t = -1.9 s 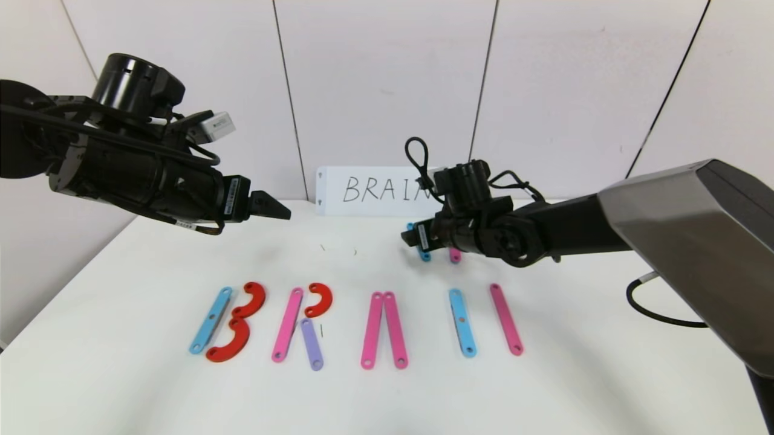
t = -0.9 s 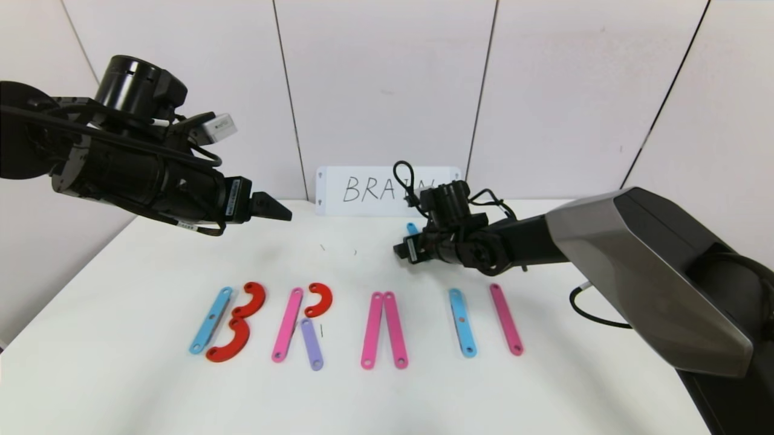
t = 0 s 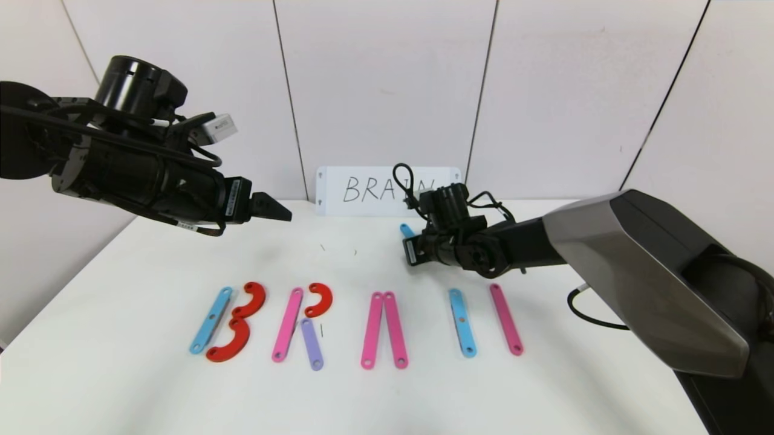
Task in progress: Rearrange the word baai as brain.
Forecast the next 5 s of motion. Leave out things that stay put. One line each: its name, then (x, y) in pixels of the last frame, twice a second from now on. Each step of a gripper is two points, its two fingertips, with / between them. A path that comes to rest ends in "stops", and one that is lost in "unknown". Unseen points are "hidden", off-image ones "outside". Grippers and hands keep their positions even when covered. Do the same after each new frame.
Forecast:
blue strip: (417, 243) (427, 242) (468, 250) (507, 273) (532, 294) (536, 306) (537, 311) stops
robot's right gripper: (412, 245)/(417, 244) (422, 242)/(427, 240) (463, 250)/(469, 248) (510, 275)/(517, 274) (528, 296)/(534, 294) (531, 308)/(537, 307) (533, 309)/(539, 307) (533, 310)/(538, 308) (530, 314)/(536, 312) stops

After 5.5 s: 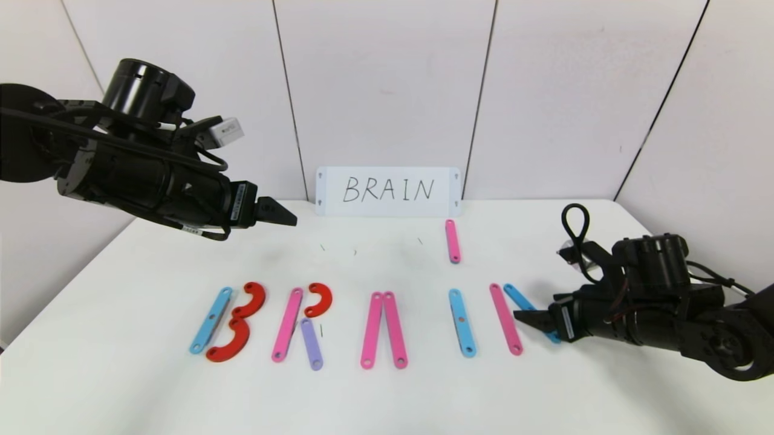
pink strip: (452, 240) (452, 240) (452, 240) (452, 240) (452, 240) (452, 240) (452, 240) (452, 240) (453, 240) (455, 238) (469, 240)
robot's right gripper: (515, 312)/(552, 298) (499, 294)/(539, 279) (488, 290)/(528, 275) (491, 291)/(531, 277) (490, 287)/(531, 273) (470, 259)/(511, 247) (440, 238)/(482, 231) (426, 241)/(466, 236) (433, 245)/(455, 242) (443, 243)/(449, 243) (461, 234)/(467, 234)

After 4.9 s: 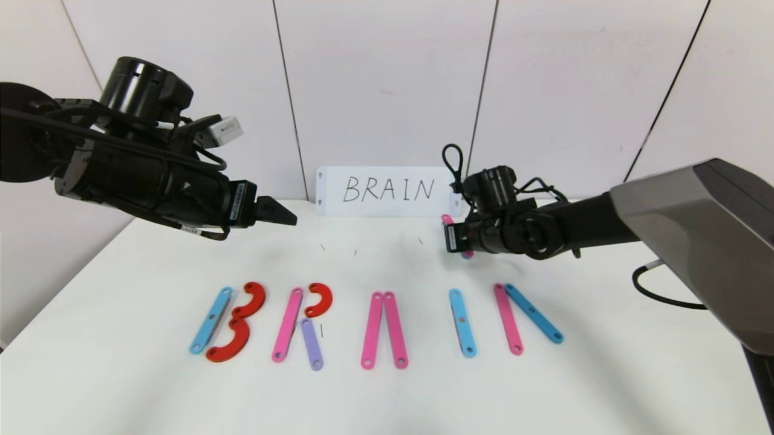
pink strip: (457, 237) (502, 249) (541, 271) (555, 286) (556, 292) (557, 299) (558, 304) stops
robot's right gripper: (452, 236)/(458, 235) (497, 250)/(504, 250) (534, 269)/(542, 270) (545, 285)/(553, 285) (547, 294)/(555, 295) (548, 299)/(556, 299) (543, 301)/(561, 302) (529, 294)/(580, 299) (516, 291)/(566, 298) (508, 294)/(557, 301) (509, 294)/(558, 301)

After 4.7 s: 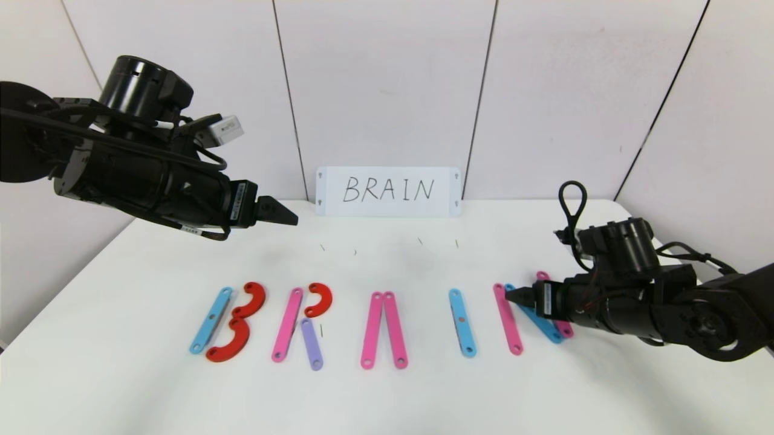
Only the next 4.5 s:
robot's left gripper: (239, 222)/(290, 222) (238, 221)/(290, 221) (235, 219)/(287, 219) (214, 235)/(270, 238) (157, 268)/(217, 279) (19, 348)/(79, 392) outside outside outside outside
robot's right gripper: (507, 295)/(556, 302) (512, 291)/(562, 296) (531, 263)/(582, 260) (582, 256)/(636, 254) (649, 280)/(709, 275) (773, 337)/outside outside outside outside outside

